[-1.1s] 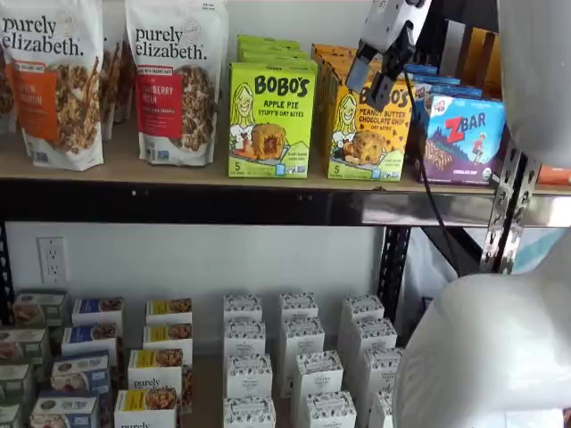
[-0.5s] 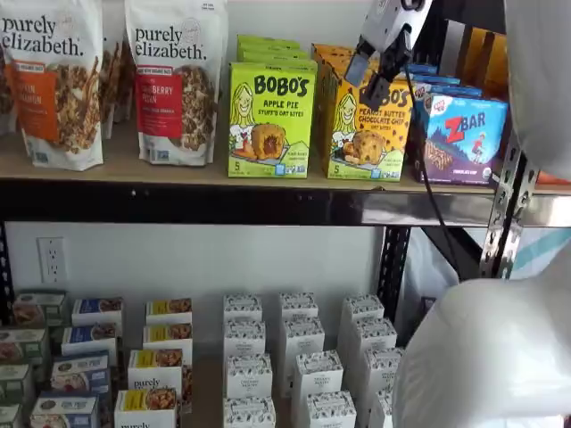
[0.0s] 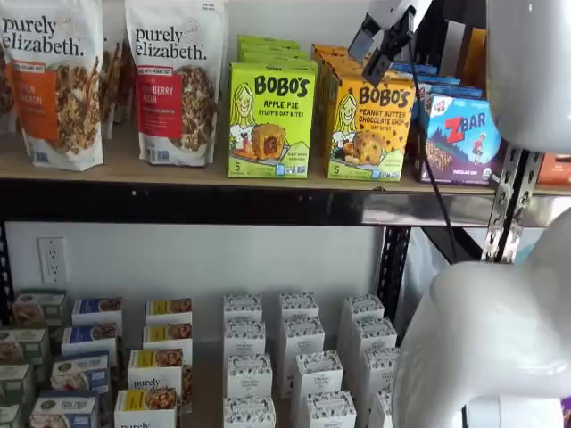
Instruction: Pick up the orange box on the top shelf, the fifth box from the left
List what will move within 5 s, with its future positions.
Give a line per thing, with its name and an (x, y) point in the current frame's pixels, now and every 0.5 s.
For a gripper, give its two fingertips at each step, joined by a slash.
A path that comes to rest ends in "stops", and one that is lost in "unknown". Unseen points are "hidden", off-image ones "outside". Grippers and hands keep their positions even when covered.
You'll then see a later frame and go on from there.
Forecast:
robot gripper: (356, 56)/(370, 82) (366, 54)/(379, 81) (370, 68)/(385, 99) (369, 72)/(383, 105) (369, 77)/(382, 111) (372, 81)/(385, 115) (374, 85)/(388, 119) (376, 88)/(389, 123) (376, 91)/(387, 125) (378, 101)/(385, 124) (378, 105)/(384, 125)

